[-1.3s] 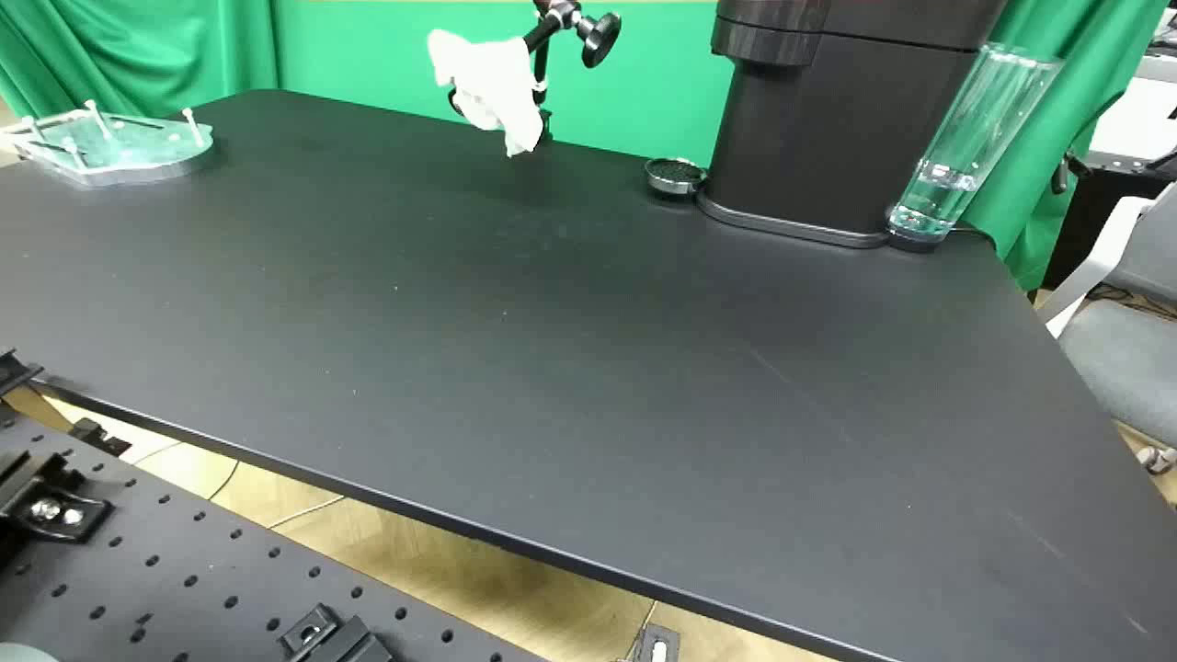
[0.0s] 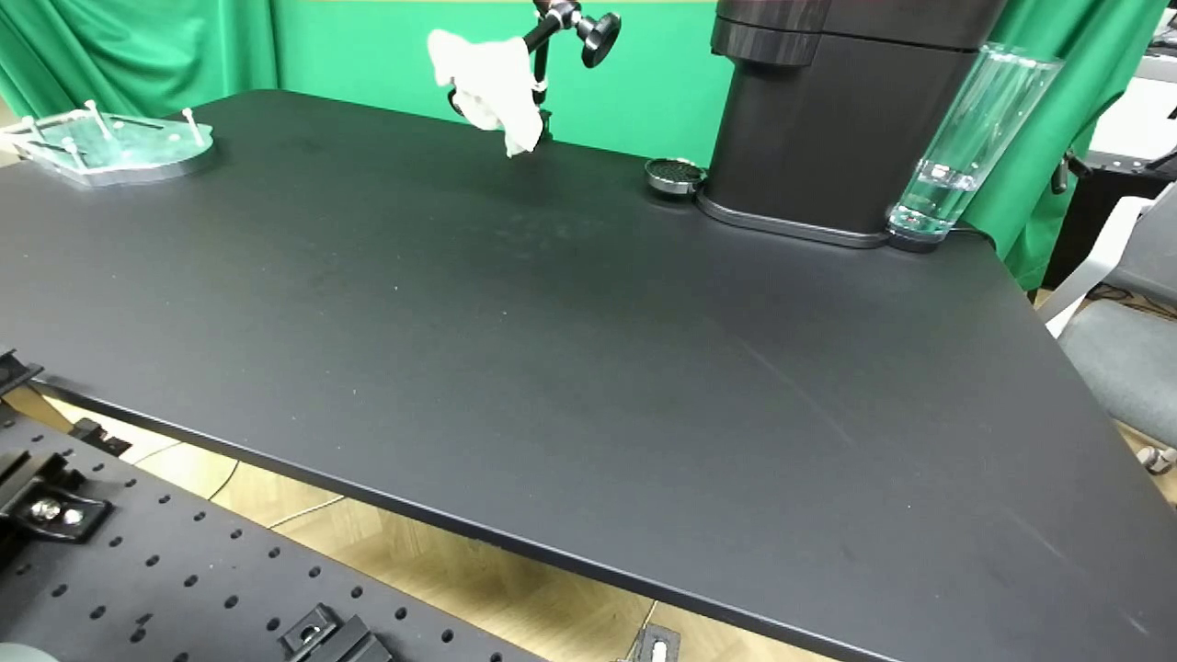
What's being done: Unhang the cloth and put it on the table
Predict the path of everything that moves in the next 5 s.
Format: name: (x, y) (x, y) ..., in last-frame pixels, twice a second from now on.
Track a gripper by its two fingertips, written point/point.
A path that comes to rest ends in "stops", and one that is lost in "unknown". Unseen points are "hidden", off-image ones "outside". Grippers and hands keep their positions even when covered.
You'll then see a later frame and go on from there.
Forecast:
white cloth: (491, 85) (491, 85) (491, 85) (491, 85) (493, 86) (493, 88) (493, 83) (493, 78) (491, 77) (519, 84) (553, 131)
gripper: outside (552, 18)/(443, 7) (552, 55)/(459, 61) (520, 65)/(440, 81) (495, 85)/(451, 96) (507, 95)/(502, 96) (512, 85)/(511, 85) (508, 56)/(506, 57) (502, 30)/(500, 31) (568, 11)/(566, 12) outside

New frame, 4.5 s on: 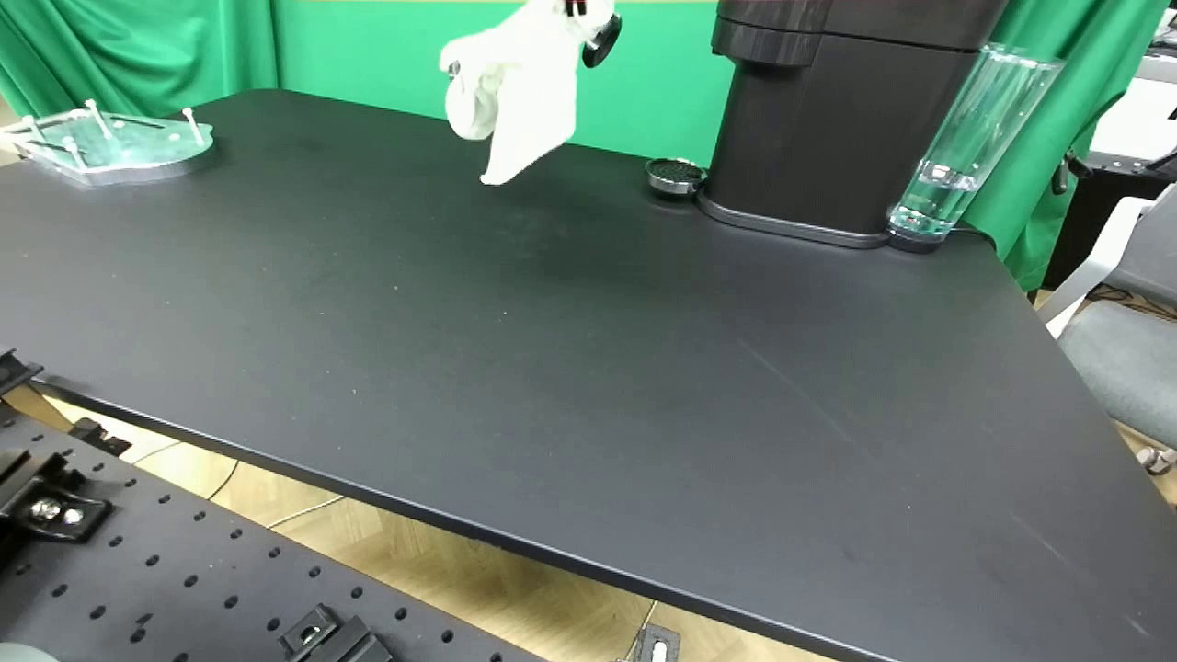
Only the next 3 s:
white cloth: (520, 85) (556, 135) (591, 185) (623, 233) (617, 259) (611, 278) (607, 281)
gripper: (578, 9)/(576, 9) outside (662, 35)/(660, 35) (610, 124)/(608, 124) (596, 183)/(584, 179) (579, 210)/(522, 189) (563, 194)/(474, 163)

